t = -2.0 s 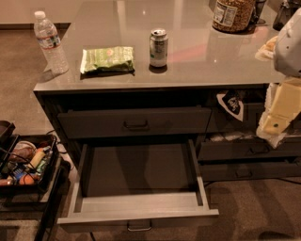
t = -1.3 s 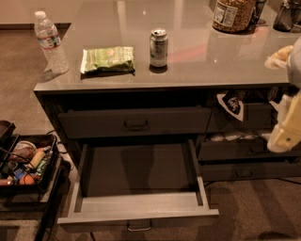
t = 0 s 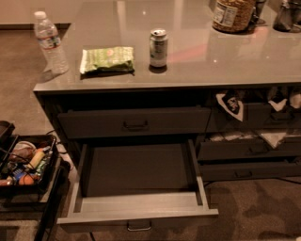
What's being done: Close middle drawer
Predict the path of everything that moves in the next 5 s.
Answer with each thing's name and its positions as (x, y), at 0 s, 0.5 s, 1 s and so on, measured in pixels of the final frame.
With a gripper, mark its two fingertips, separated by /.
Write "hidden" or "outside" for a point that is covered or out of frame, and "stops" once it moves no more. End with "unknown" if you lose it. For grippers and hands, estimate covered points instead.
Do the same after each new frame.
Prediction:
robot gripper: outside (299, 164)/(291, 239) (297, 160)/(287, 238) (288, 157)/(280, 237) (275, 155)/(270, 233) (262, 154)/(261, 230) (260, 153)/(263, 231) (234, 168)/(244, 239) (218, 184)/(225, 239) (209, 189)/(211, 239) (203, 198)/(204, 237)

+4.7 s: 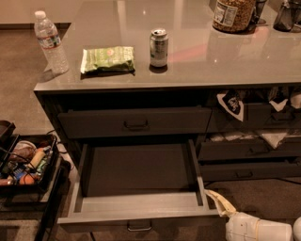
robot gripper: (206, 191)/(206, 239) (202, 202)/(203, 236) (199, 212)/(199, 230) (196, 219)/(195, 225) (190, 216)/(189, 220) (179, 218)/(178, 222) (172, 214)/(171, 218) (169, 212)/(168, 216) (170, 218)/(169, 222) (169, 222)/(168, 226) (168, 225)/(167, 228)

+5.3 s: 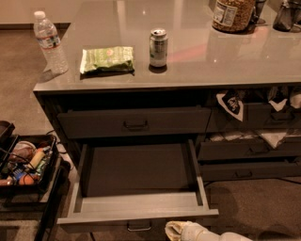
gray drawer with metal handle: (138, 186) (138, 186) (138, 186) (138, 182) (138, 176) (138, 170) (138, 170) (138, 166) (138, 161) (138, 158) (138, 157)
robot gripper: (166, 225)/(166, 229) (166, 226)/(165, 230) (165, 225)/(164, 229) (164, 219)/(163, 223) (164, 209)/(163, 213) (166, 202)/(165, 206) (164, 200)/(163, 204) (164, 193)/(164, 197) (165, 187)/(164, 190) (165, 181)/(164, 185) (165, 177)/(164, 181)

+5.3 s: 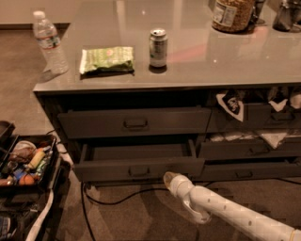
gray drawer with metal handle: (138, 157) (138, 154) (138, 150) stops
robot gripper: (165, 175)/(164, 179) (162, 170)/(161, 173) (162, 165)/(161, 168) (163, 161)/(162, 164) (164, 164)/(163, 167) (169, 170)/(168, 174) (174, 178)/(173, 182) (177, 187)/(175, 190) (180, 191)/(178, 194) (199, 193)/(197, 195) (205, 193)/(203, 195)

